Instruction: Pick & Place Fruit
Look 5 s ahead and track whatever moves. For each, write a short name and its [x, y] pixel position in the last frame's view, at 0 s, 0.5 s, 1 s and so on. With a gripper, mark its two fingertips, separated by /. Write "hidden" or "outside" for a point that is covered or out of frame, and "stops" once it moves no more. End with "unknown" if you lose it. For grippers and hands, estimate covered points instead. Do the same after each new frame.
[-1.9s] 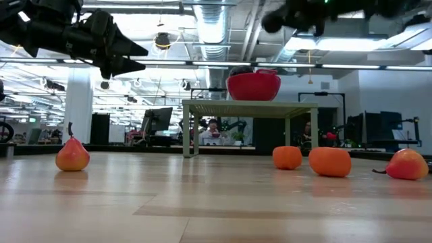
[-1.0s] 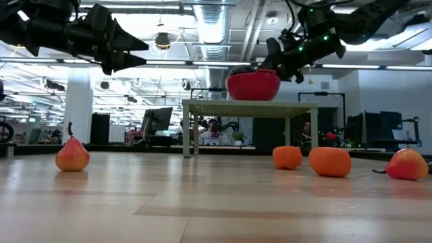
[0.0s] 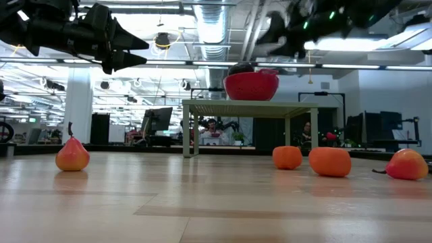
red-yellow pear: [406, 165] [406, 165] [406, 165] [408, 165] [412, 165] [416, 165] [415, 165] [421, 165] [424, 165] stops
robot's right gripper: [254, 41]/[265, 51] [275, 4]/[271, 39] [361, 86]/[365, 118] [382, 155]/[385, 168] [390, 184]/[389, 185] [367, 161]/[367, 161] [426, 129]/[371, 146] outside/[410, 170] outside/[417, 186] [394, 144]/[372, 145] [381, 137]/[372, 143]

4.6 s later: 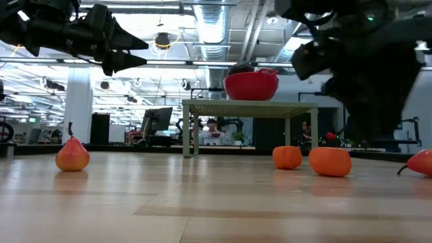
red-yellow pear: [427, 163] [427, 163] [427, 163] [425, 161] [393, 147] [276, 102] [271, 87] [268, 76] [267, 78] hidden hidden
robot's right gripper: [387, 136]/[369, 139] [382, 146]/[375, 150] [419, 174]/[411, 174] [412, 177]/[411, 177] [368, 149]/[368, 149] [256, 70]/[256, 70] [272, 40]/[272, 40] [273, 67]/[273, 67] [273, 73]/[273, 73] [271, 72]/[275, 73] [267, 50]/[275, 54]

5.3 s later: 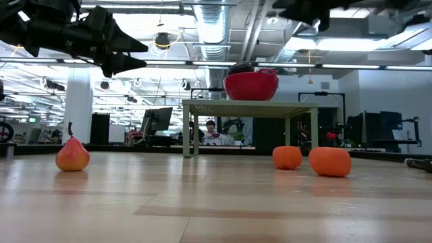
red-yellow pear: [72, 155] [72, 155] [72, 155] [72, 155] [72, 155] [72, 155] [71, 155] [143, 89] hidden hidden hidden
robot's left gripper: [146, 64]/[148, 50] [145, 68]/[140, 51] [89, 87]/[46, 68] [95, 126]/[52, 119] [89, 131]/[59, 127] [87, 132]/[67, 129] [77, 128]/[71, 127] [129, 83]/[128, 83] [223, 15]/[223, 15] [237, 63]/[237, 63] [235, 72]/[237, 70]
robot's right gripper: [273, 7]/[278, 15] [265, 29]/[268, 41] [248, 66]/[254, 74] [247, 59]/[252, 66] [246, 54]/[251, 62] [246, 54]/[251, 62] [246, 51]/[251, 60] [259, 26]/[262, 37] [277, 28]/[280, 39] [271, 40]/[275, 51] [270, 35]/[274, 46]

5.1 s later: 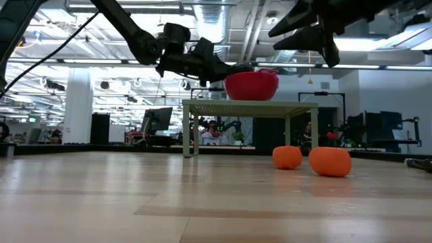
orange tangerine: [287, 157] [287, 157] [315, 154] hidden hidden hidden hidden [286, 95] [250, 63] hidden hidden
robot's left gripper: [235, 73]/[237, 69] [203, 26]/[203, 19] [165, 55]/[164, 50] [164, 60]/[164, 56] [165, 59]/[164, 55] [165, 59]/[165, 55] [165, 59]/[165, 54] [165, 58]/[165, 54] stops
robot's right gripper: [270, 35]/[274, 46] [291, 66]/[289, 83] [293, 160]/[283, 164] [305, 123]/[302, 127] [326, 146]/[326, 145] [328, 168]/[327, 163] [335, 161]/[336, 160] [282, 98]/[284, 105] [240, 49]/[246, 54] [232, 74]/[239, 79] [231, 54]/[239, 61]

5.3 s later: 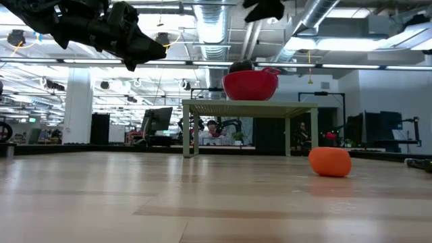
orange tangerine: [330, 162] [330, 162] [330, 162] [325, 151] [303, 128] [242, 102] [205, 149] [193, 151] [194, 152] [190, 152] [185, 152]
robot's right gripper: [243, 8]/[245, 22] [312, 55]/[299, 73] [327, 155]/[304, 153] [339, 169]/[316, 164] [305, 107]/[296, 114] [255, 42]/[264, 48] [254, 42]/[260, 47] [228, 100]/[232, 103] [194, 127]/[215, 133] [180, 150]/[200, 157] [176, 152]/[196, 157]

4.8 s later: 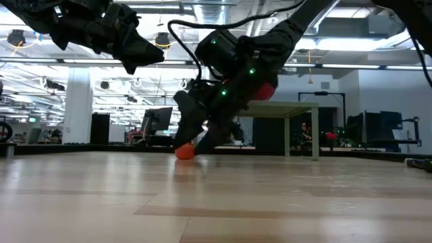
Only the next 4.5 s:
orange tangerine: [185, 151] [186, 152] [186, 152] [186, 152] [186, 152] [186, 152] [180, 147] [202, 81] [235, 49] [263, 67]
robot's right gripper: [174, 147]/[194, 153] [178, 154]/[196, 158] [173, 159]/[194, 160] [178, 164]/[204, 165] [181, 155]/[206, 158] [168, 155]/[191, 159] [170, 155]/[183, 157] [177, 103]/[192, 105] [245, 16]/[255, 22] [253, 63]/[263, 66]

